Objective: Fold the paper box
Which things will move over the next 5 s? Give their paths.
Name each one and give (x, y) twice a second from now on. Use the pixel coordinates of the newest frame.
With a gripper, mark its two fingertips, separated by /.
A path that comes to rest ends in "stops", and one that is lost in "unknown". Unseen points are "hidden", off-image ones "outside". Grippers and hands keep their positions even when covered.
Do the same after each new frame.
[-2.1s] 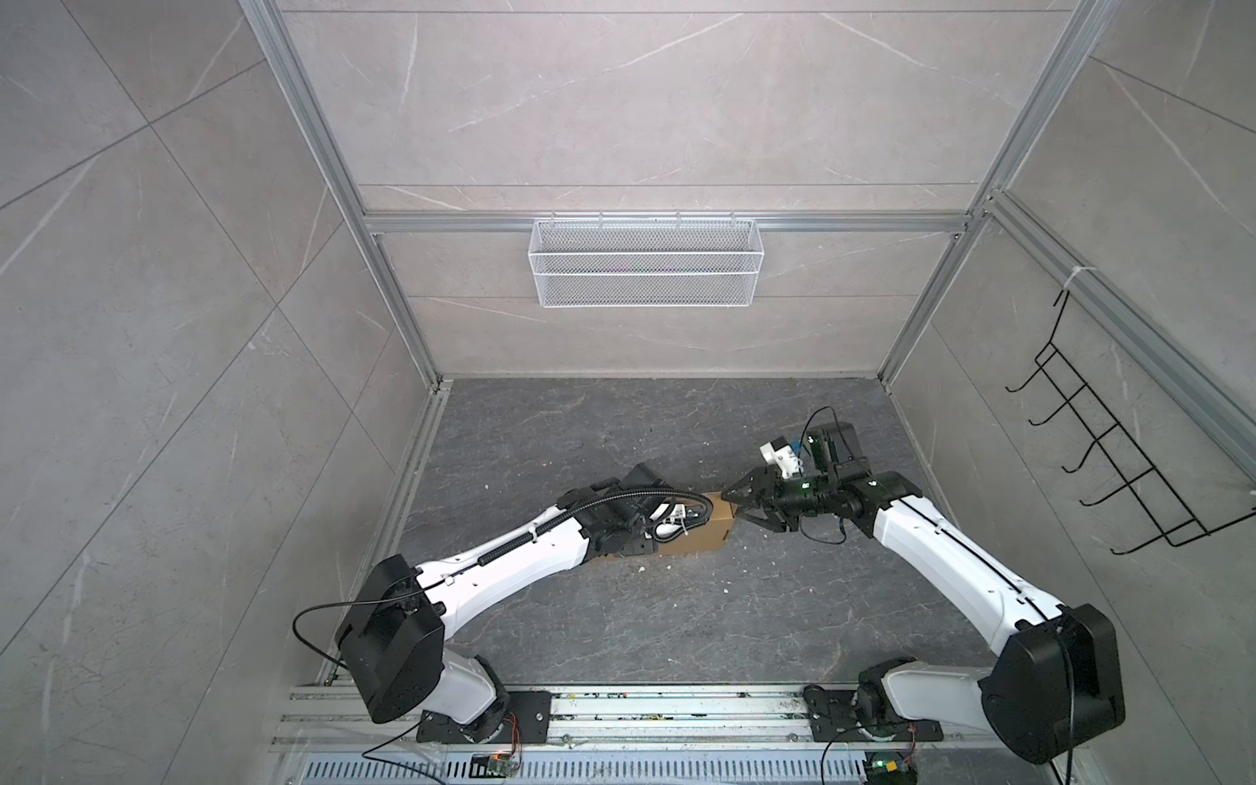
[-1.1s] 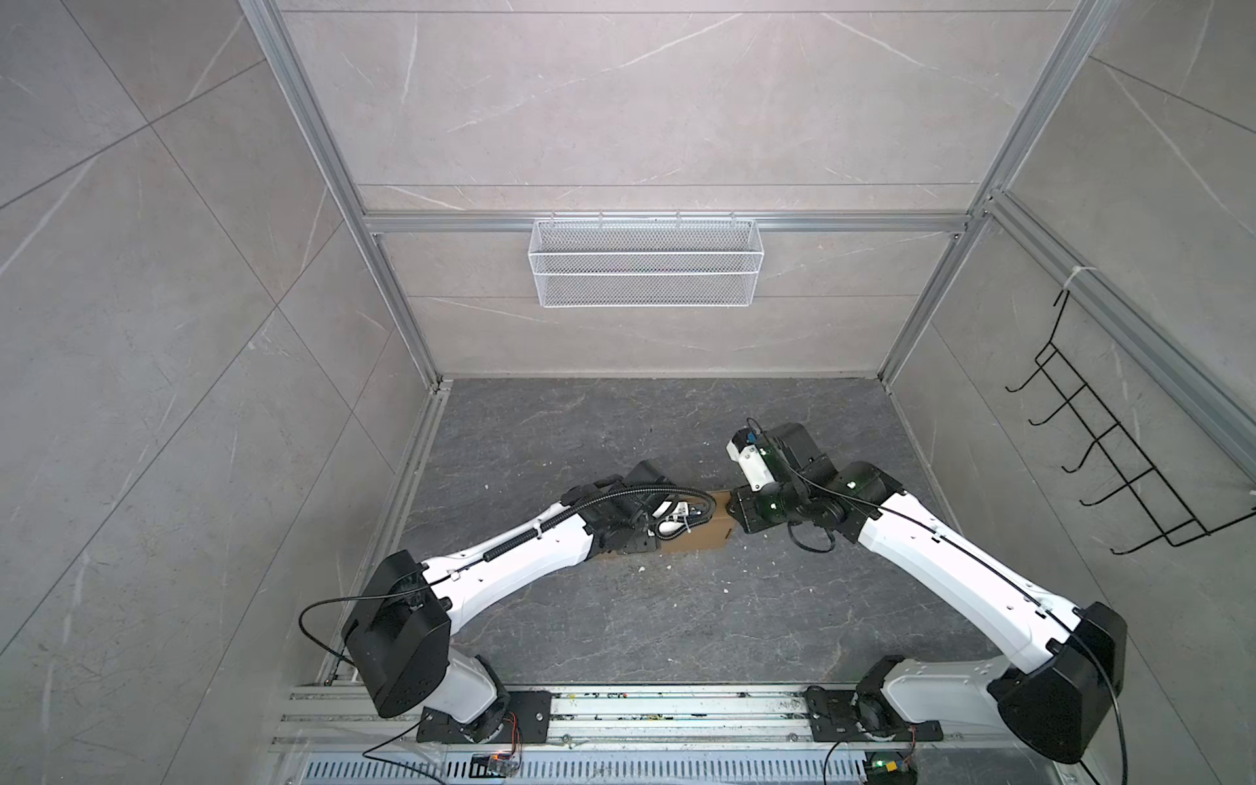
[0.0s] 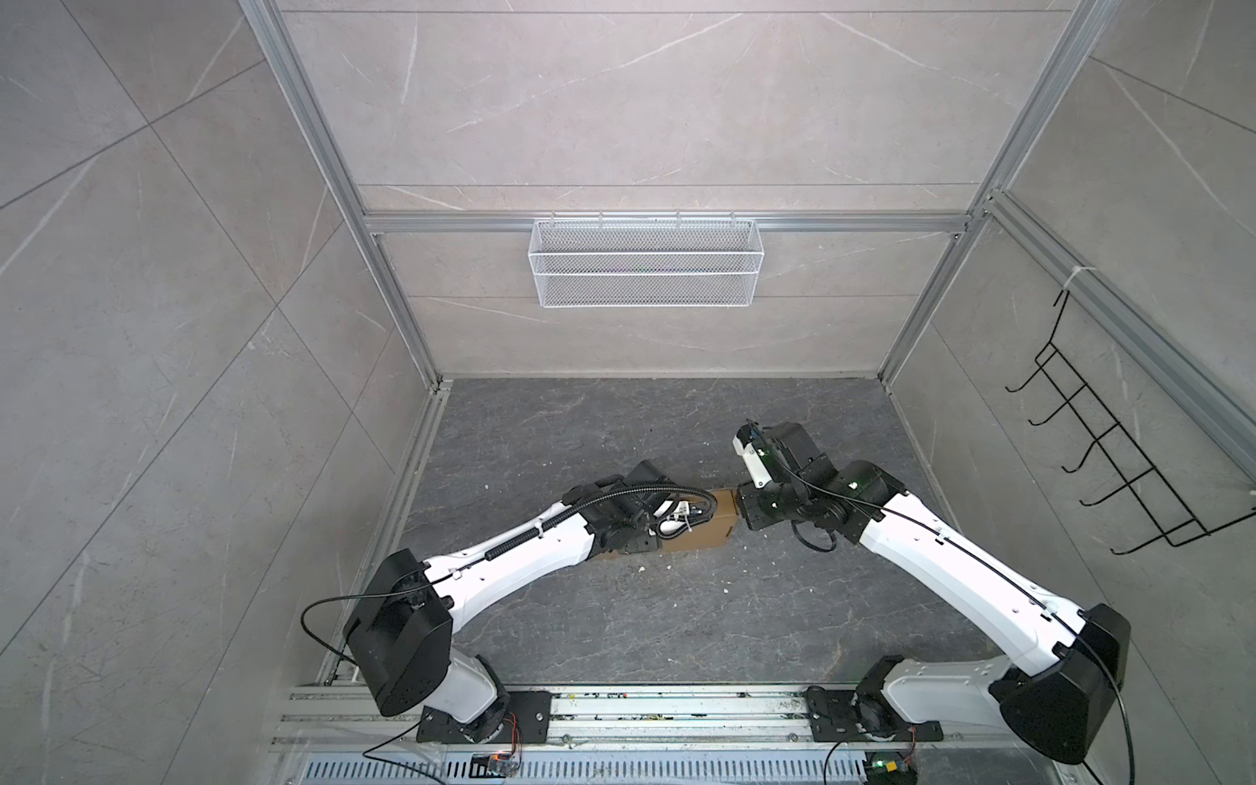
left gripper: (648, 510)/(648, 546) (648, 510)/(648, 546) (648, 508)/(648, 544) (650, 506)/(650, 544) (650, 500)/(650, 546) (650, 500)/(650, 546) (649, 500)/(649, 546) (648, 500)/(648, 546) (643, 502)/(643, 551) (615, 507)/(625, 554) (577, 491)/(589, 529)
right gripper: (736, 502)/(742, 516) (730, 500)/(736, 514) (732, 506)/(736, 520) (736, 508)/(740, 524) (732, 510)/(742, 524) (728, 522)/(742, 534) (719, 525)/(733, 530) (713, 519)/(727, 523) stops

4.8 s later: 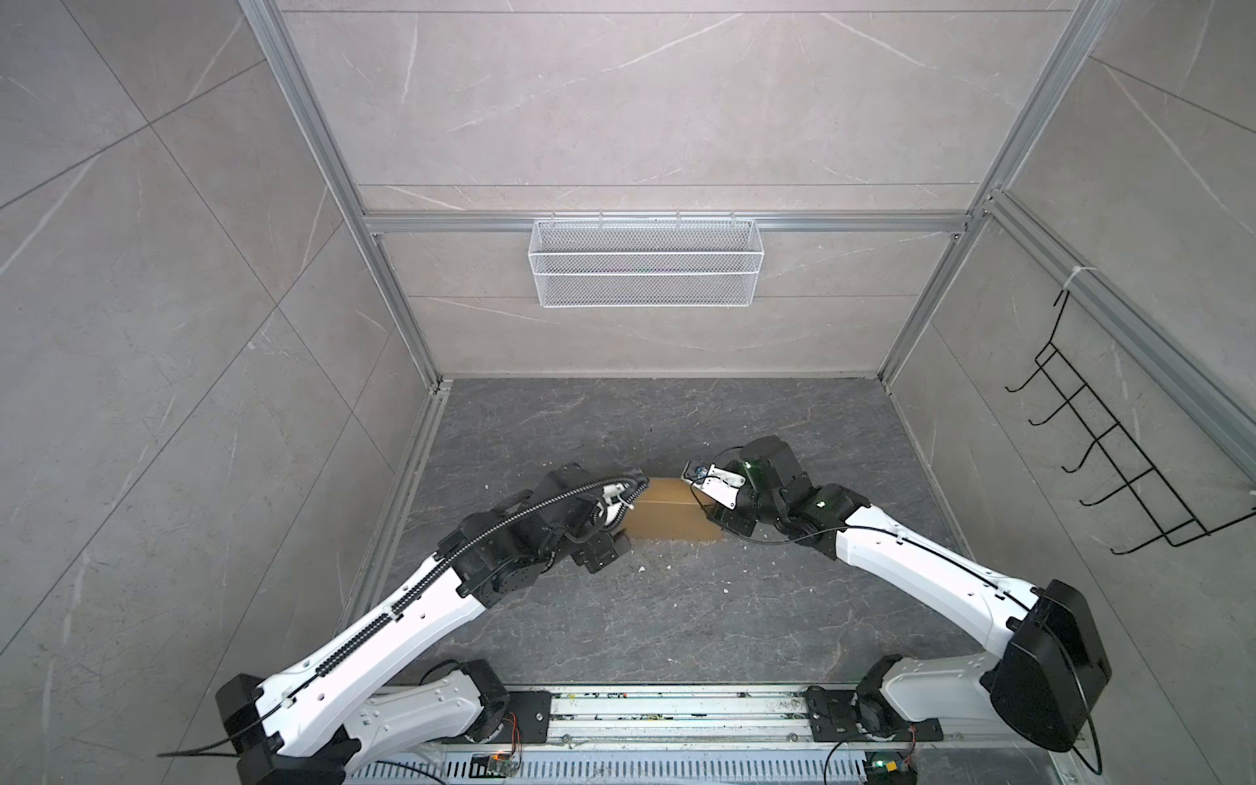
left gripper: (593, 510)/(612, 555) (553, 463)/(553, 489) (567, 461)/(567, 483) (579, 455)/(574, 471) (582, 448)/(576, 464) stops
right gripper: (706, 512)/(720, 514) (706, 512)/(720, 512) (706, 512)/(720, 512) (705, 512)/(719, 511) (704, 512)/(718, 510) (704, 512)/(718, 509) (704, 512)/(718, 508) (704, 512)/(718, 508) (702, 509)/(716, 505) (692, 496)/(707, 496) (685, 476)/(700, 484)

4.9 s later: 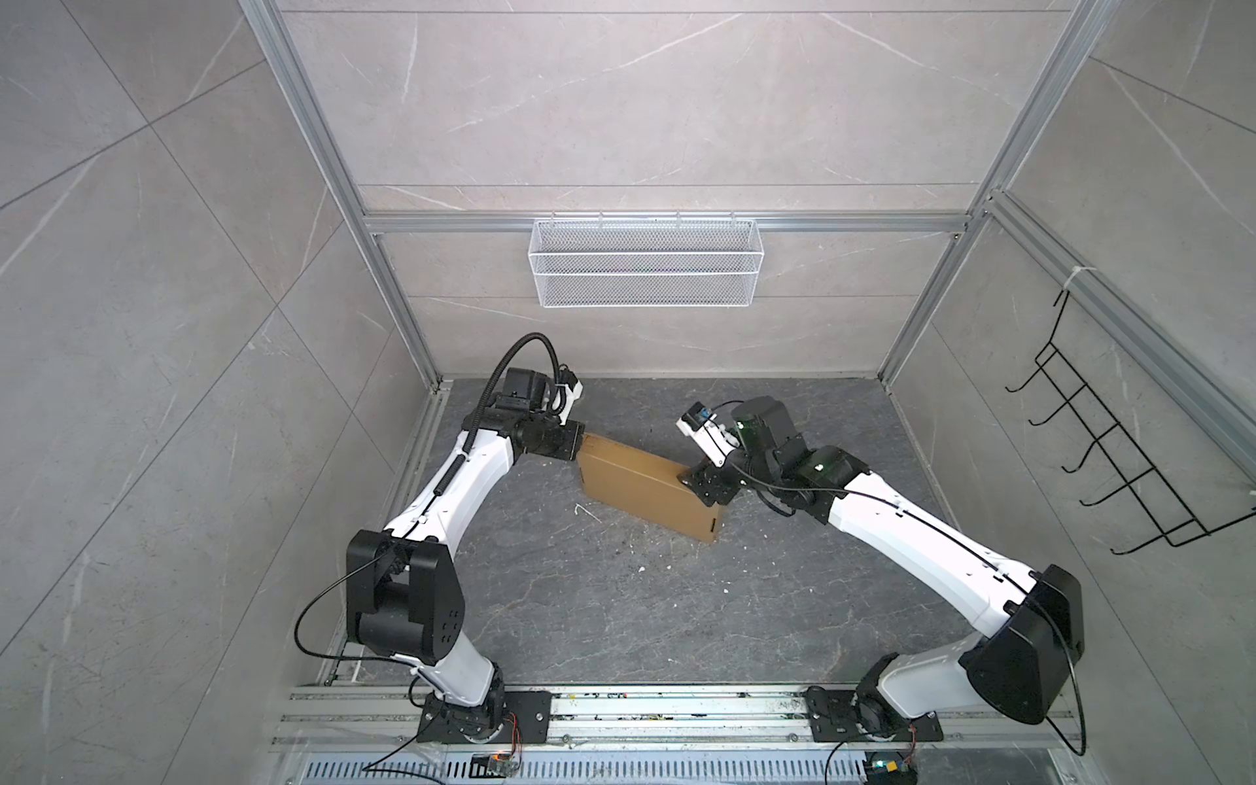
right gripper: (679, 479)/(695, 487) (723, 458)/(730, 472) (709, 474)/(732, 510) (716, 464)/(732, 502) (719, 458)/(730, 496) (716, 454)/(725, 489) stops

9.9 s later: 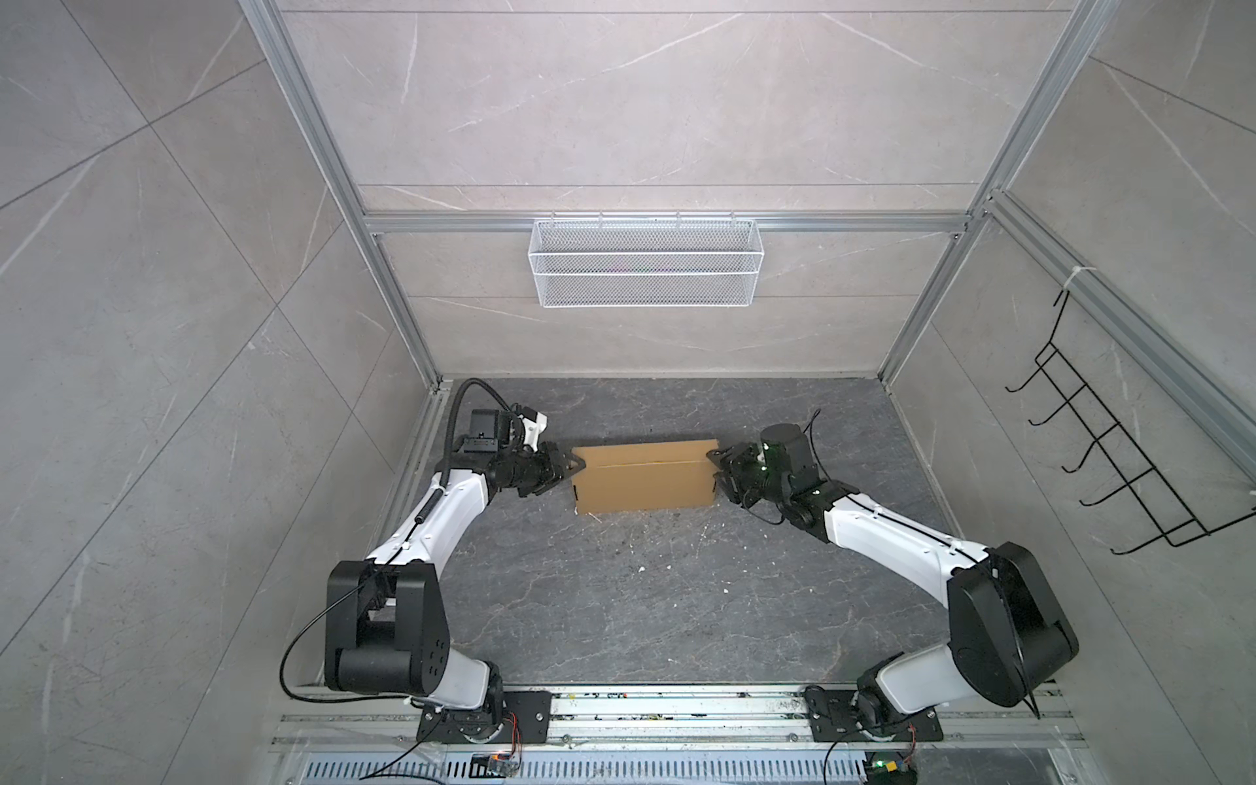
brown cardboard box: (646, 477) (648, 476) (649, 475) (650, 473) (650, 474) (653, 481) (659, 499) (650, 503) (640, 502) stops
left gripper: (587, 461)/(579, 469) (585, 459)/(579, 467) (586, 458)/(580, 467) (587, 458)/(581, 467) (586, 463)/(580, 473) (583, 480)/(576, 490) (583, 509)/(573, 520) (586, 508)/(577, 520) (554, 503)/(551, 523) (515, 508)/(519, 535) (520, 500)/(524, 526)
right gripper: (706, 453)/(716, 473) (709, 452)/(721, 467) (710, 455)/(718, 466) (710, 457)/(714, 465) (712, 456)/(717, 465) (716, 470)/(723, 480) (725, 507)/(732, 515) (713, 511)/(718, 518) (740, 492)/(741, 507) (800, 485)/(798, 510) (795, 487)/(793, 510)

